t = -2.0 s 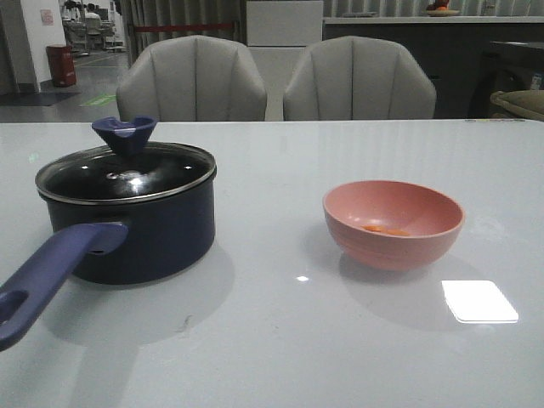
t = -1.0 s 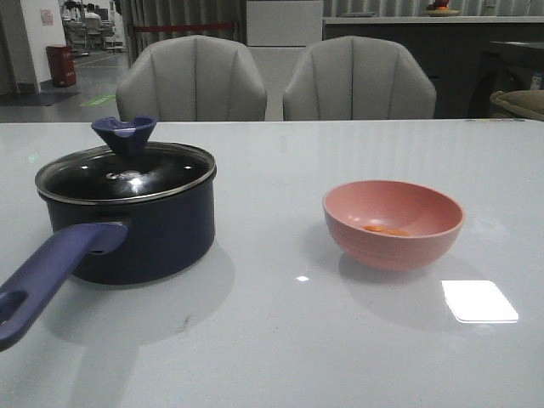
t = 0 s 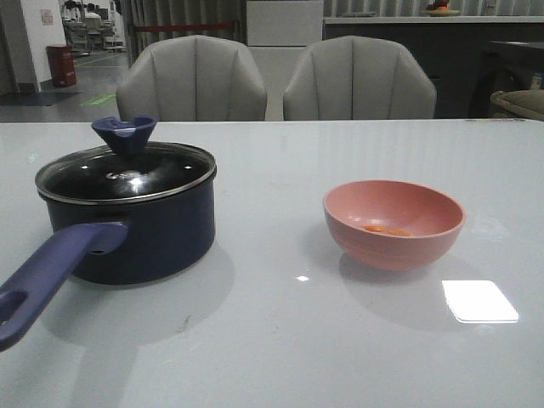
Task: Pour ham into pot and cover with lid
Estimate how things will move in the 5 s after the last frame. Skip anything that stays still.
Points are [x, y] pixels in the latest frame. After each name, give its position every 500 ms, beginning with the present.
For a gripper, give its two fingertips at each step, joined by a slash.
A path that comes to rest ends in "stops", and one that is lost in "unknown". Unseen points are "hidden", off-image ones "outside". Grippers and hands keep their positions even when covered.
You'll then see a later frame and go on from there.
glass lid with blue knob: [126, 167] [126, 167] [126, 167] [126, 167] [126, 167] [127, 167] [128, 167] [112, 146] hidden hidden [2, 244]
robot's left gripper: outside outside outside [147, 127]/[205, 115] [155, 163]/[212, 159] [165, 185]/[221, 182] [171, 183]/[214, 180] [106, 125]/[153, 126] outside outside outside

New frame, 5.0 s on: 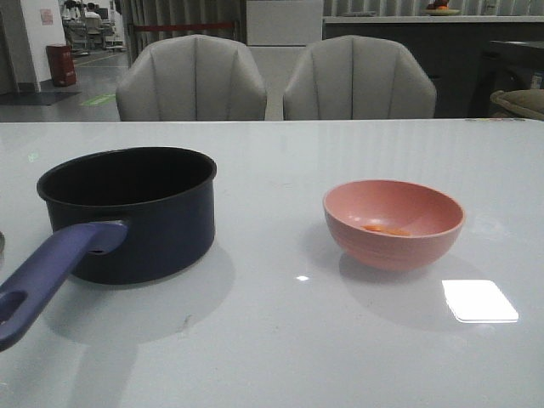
pink bowl: [394, 224] [394, 224] [394, 224] [394, 224] [394, 224] [394, 224] [394, 224] [394, 224] [393, 223] [381, 189] [247, 97]
ham slices: [387, 232] [387, 232] [387, 232] [387, 232] [387, 232] [387, 232] [387, 232] [387, 232] [387, 232] [376, 203] hidden
robot's left gripper: outside outside/[7, 198] outside/[7, 74] outside stops
robot's right gripper: outside outside outside outside outside outside outside [470, 127]/[525, 132] [419, 193]/[465, 198] [421, 159]/[438, 161] [301, 63]/[317, 68]

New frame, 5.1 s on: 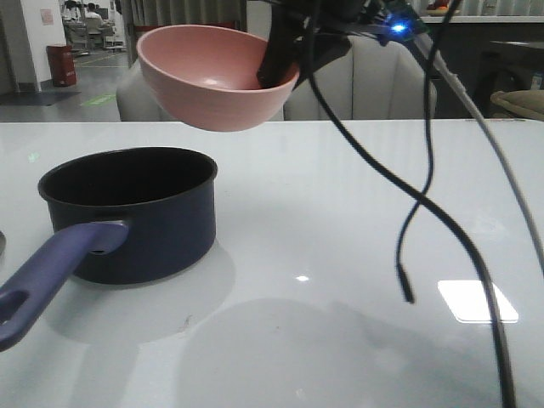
pink bowl: [218, 76] [169, 55] [104, 23] [107, 60] [164, 83] [257, 95] [349, 108] [390, 169] [392, 213] [391, 223] [391, 223]
ham slices: hidden [171, 82] [112, 66] hidden hidden hidden hidden hidden hidden hidden hidden
robot's right gripper: [267, 48]/[283, 54] [212, 8]/[229, 11] outside outside outside [183, 19]/[202, 22] [370, 39]/[386, 42] [433, 146]/[449, 148] [420, 178]/[453, 182] [463, 15]/[512, 17] outside

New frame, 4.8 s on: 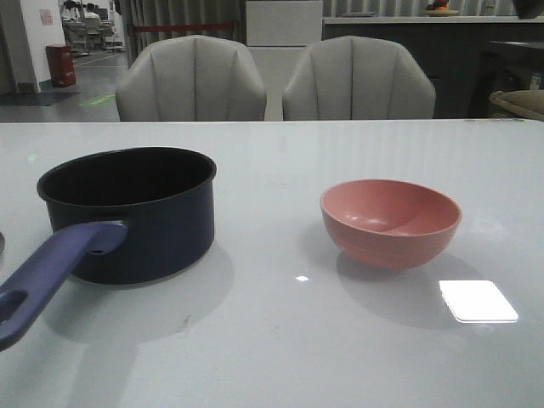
glass lid with blue knob: [2, 244] [2, 244] [2, 244] [2, 244] [2, 244] [2, 244] [2, 243] [1, 241] [1, 211] [6, 137] [63, 128]
robot's left gripper: outside outside outside outside outside outside outside outside outside outside [100, 136]/[143, 132]

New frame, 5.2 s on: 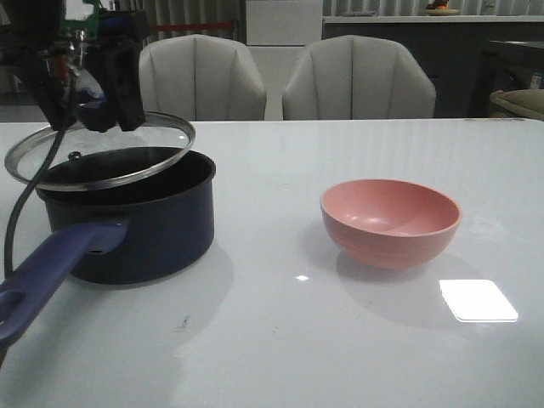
glass lid with blue knob: [99, 147] [116, 153] [122, 159] [125, 163] [127, 167] stops
robot's left gripper: [135, 168]/[177, 165] [154, 179]/[195, 174] [160, 188]/[202, 183] [161, 188]/[208, 182] [127, 89]/[179, 79] outside/[44, 37] outside outside stops

